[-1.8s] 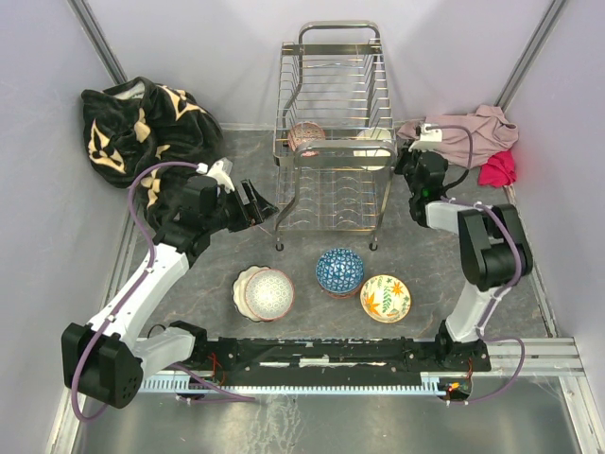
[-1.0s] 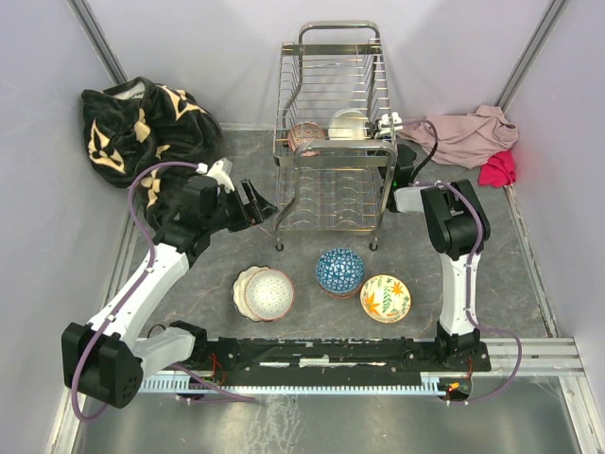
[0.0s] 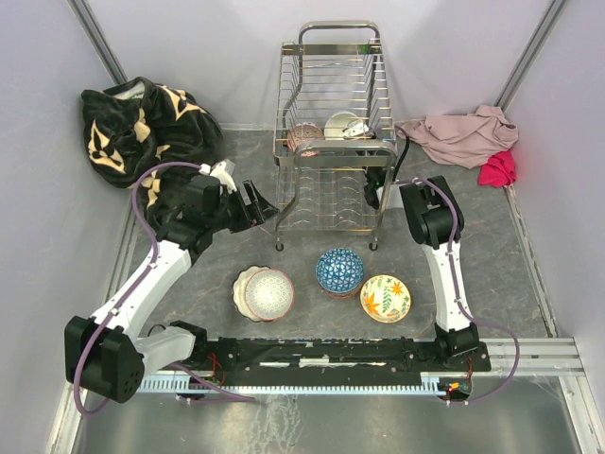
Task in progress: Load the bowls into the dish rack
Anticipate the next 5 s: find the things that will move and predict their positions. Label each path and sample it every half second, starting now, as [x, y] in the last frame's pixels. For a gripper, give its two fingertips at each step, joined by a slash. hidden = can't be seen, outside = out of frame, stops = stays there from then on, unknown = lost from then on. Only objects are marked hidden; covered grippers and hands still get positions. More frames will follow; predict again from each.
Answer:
cream bowl: [343, 130] [344, 131] [346, 134] [346, 137] [346, 138] [346, 138] [346, 140] [346, 144] [347, 146] [353, 133] [348, 129]
robot's right gripper: [362, 118]/[362, 118] [361, 118]/[361, 118] [364, 123]/[364, 123] [360, 129]/[360, 129] [357, 130]/[357, 130] [354, 128]/[354, 128] [351, 132]/[351, 132] [348, 139]/[352, 131] [349, 141]/[371, 125] [366, 130]/[395, 121] [361, 133]/[385, 127]

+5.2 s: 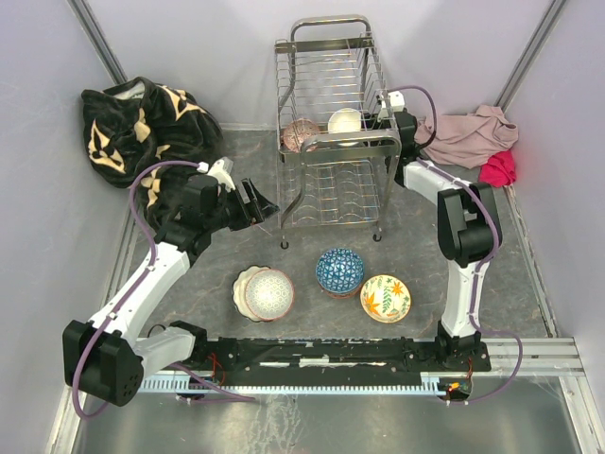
robot's right gripper: [363, 129]/[385, 125] [358, 129]/[378, 127] [379, 135]/[399, 145] [416, 108]/[424, 123] [395, 111]/[413, 121] [404, 117]/[425, 127] [388, 116]/[411, 125] [364, 118]/[380, 122] [357, 123]/[367, 124] [361, 126]/[361, 126] [360, 133]/[360, 133]

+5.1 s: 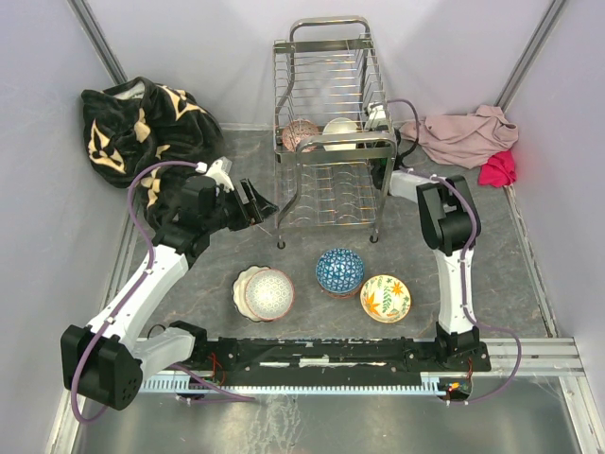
robot's right gripper: [360, 133]/[360, 133] [368, 119]/[368, 119] [353, 126]/[353, 126] [350, 125]/[350, 125] [349, 129]/[349, 129] [349, 126]/[349, 126] [348, 130]/[348, 130] [346, 132]/[348, 130] [340, 141]/[354, 124] [341, 143]/[363, 126] [359, 123]/[388, 112]

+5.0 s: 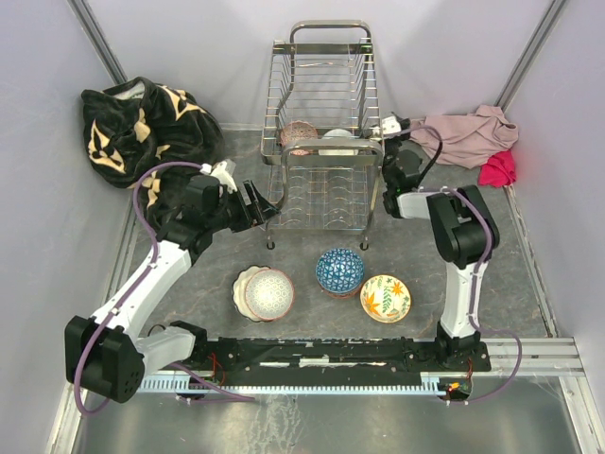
robot's left gripper: [259, 217]/[278, 211] [241, 211]/[265, 202] [224, 229]/[248, 222] [230, 254]/[252, 250] [239, 259]/[261, 256] [253, 262]/[280, 267] [257, 265]/[283, 273] [257, 267]/[279, 276] [260, 271]/[279, 280] [249, 274]/[268, 281] [241, 279]/[259, 284]
robot's right gripper: [363, 122]/[392, 112] [424, 125]/[456, 135] [434, 190]/[466, 204] [423, 198]/[454, 210] [414, 205]/[442, 214] [407, 204]/[435, 212] [404, 203]/[431, 210] [402, 206]/[428, 213] [401, 205]/[427, 212] [400, 206]/[425, 213] [398, 206]/[422, 213]

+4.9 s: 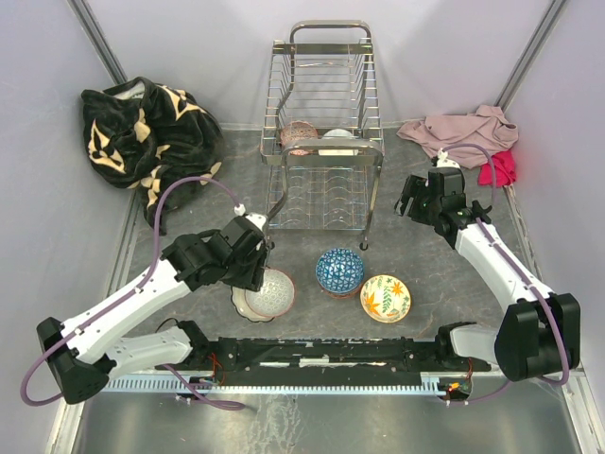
speckled bowl with red rim: [270, 292] [272, 293] [274, 289] [276, 263] [258, 229] [244, 195] [241, 170] [257, 160] [281, 155] [290, 149] [296, 145]
robot's left gripper: [241, 277]/[260, 282] [243, 284]/[258, 288] [253, 288]/[253, 288] [255, 262]/[255, 262] [222, 221]/[222, 221] [214, 194]/[214, 194] [221, 175]/[221, 175] [233, 153]/[233, 153] [264, 151]/[264, 151] [273, 142]/[273, 142] [281, 138]/[281, 138]

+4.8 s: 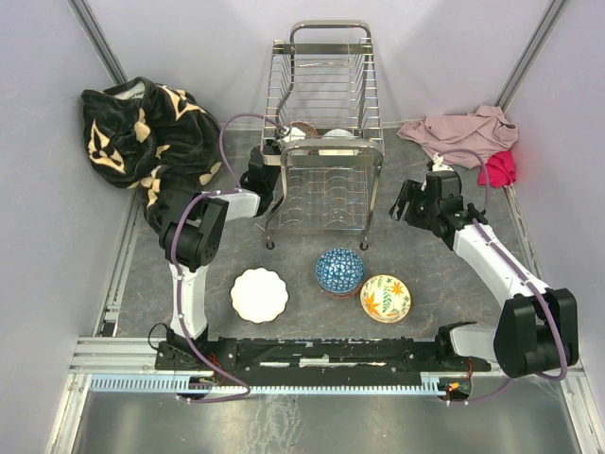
robot's left gripper: [277, 140]/[277, 140] [283, 141]/[283, 141] [282, 144]/[286, 147] [270, 138]/[286, 149] [253, 135]/[279, 146] [227, 120]/[257, 123] [245, 117]/[273, 122] [260, 129]/[284, 135] [270, 136]/[284, 140] [276, 138]/[276, 138] [275, 142]/[275, 142]

